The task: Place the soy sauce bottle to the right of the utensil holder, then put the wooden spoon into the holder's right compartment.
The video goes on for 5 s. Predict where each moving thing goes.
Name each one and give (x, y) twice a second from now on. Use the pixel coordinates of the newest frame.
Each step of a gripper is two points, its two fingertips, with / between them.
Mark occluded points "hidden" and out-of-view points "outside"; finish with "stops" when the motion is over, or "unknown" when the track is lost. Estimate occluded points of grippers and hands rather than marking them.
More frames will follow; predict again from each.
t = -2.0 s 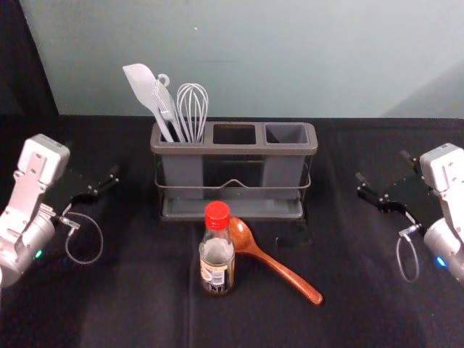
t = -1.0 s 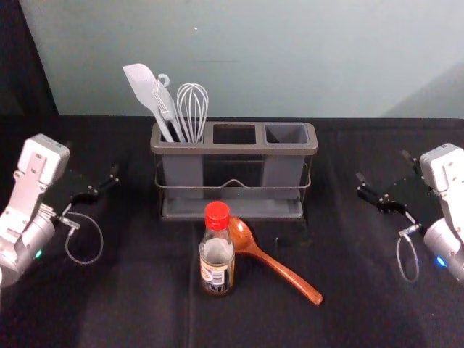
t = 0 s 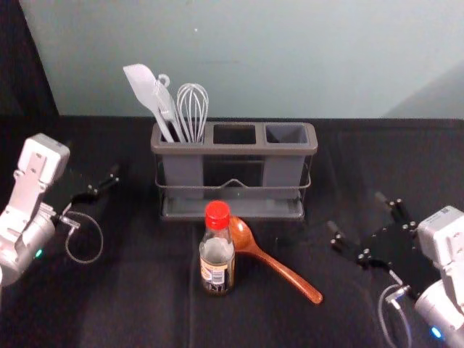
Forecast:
soy sauce bottle with red cap: (217, 251) (217, 251) (217, 251) (217, 251) (217, 251) (217, 251) (216, 249) (242, 235) (315, 216) (360, 199) (353, 178)
robot's right gripper: (332, 227)/(377, 199) (276, 254)/(320, 220) (227, 255)/(268, 217) (200, 234)/(239, 198) (192, 231)/(230, 194) (195, 225)/(222, 200) (198, 219)/(214, 204) (231, 201)/(247, 187) (308, 181)/(324, 170) (357, 162)/(374, 154) (348, 140)/(363, 133)

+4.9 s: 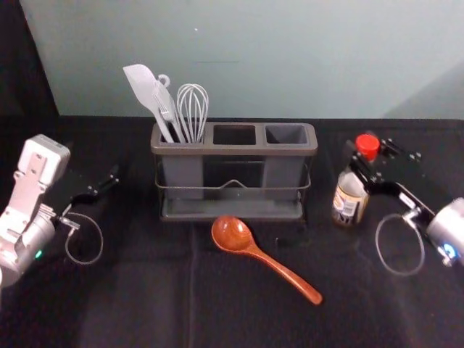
soy sauce bottle with red cap: (355, 181) (342, 167) (337, 165) (333, 167) stops
robot's right gripper: (351, 145)/(367, 137) (338, 130)/(353, 123) (334, 127)/(349, 121) (331, 132)/(345, 125) (326, 132)/(351, 122) (329, 126)/(367, 110) (331, 123)/(372, 102) (317, 151)/(358, 126) (305, 194)/(345, 169) (291, 221)/(330, 198) (291, 222)/(330, 198)

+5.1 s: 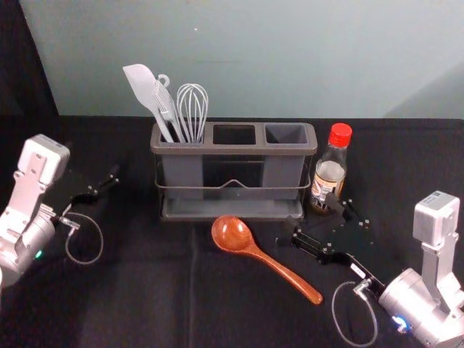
robot's right gripper: (291, 222)/(330, 198) (291, 221)/(330, 198) (291, 221)/(330, 198) (283, 236)/(321, 209) (256, 253)/(290, 223) (236, 260)/(267, 229) (226, 257)/(256, 227) (223, 253)/(254, 224) (221, 254)/(251, 225) (219, 253)/(249, 224) (220, 249)/(246, 225)

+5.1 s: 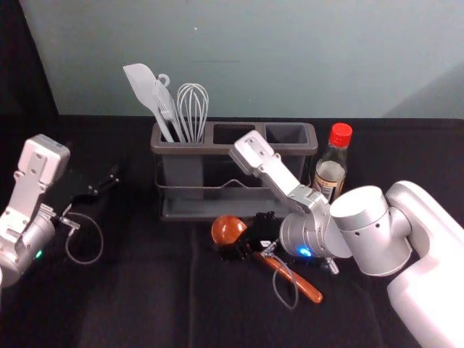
wooden spoon: (262, 256) (267, 257) (285, 241) (337, 185) (361, 149) (361, 145) (355, 135) (320, 83) (295, 50) (277, 59) (272, 89)
robot's right gripper: (220, 249)/(246, 225) (222, 249)/(248, 224) (234, 232)/(262, 204) (305, 156)/(342, 132) (338, 119)/(380, 94) (337, 120)/(379, 95) (334, 115)/(375, 90) (291, 56)/(329, 27) (270, 22)/outside (255, 26)/(292, 7) (248, 65)/(284, 47)

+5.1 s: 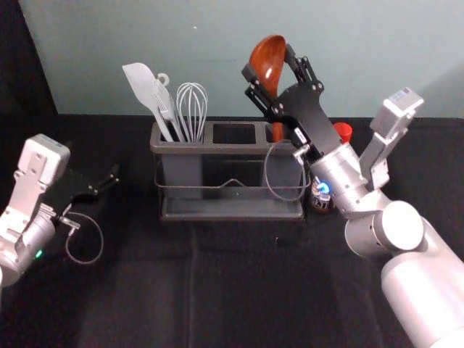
wooden spoon: (272, 95) (275, 108) (276, 138) stops
robot's right gripper: (251, 68)/(286, 51) (252, 74)/(291, 55) (258, 63)/(301, 44) (283, 16)/outside outside (380, 7)/outside (371, 86)/(416, 72) (363, 124)/(407, 108) (366, 146)/(410, 130) (366, 150)/(408, 136) (365, 151)/(407, 136)

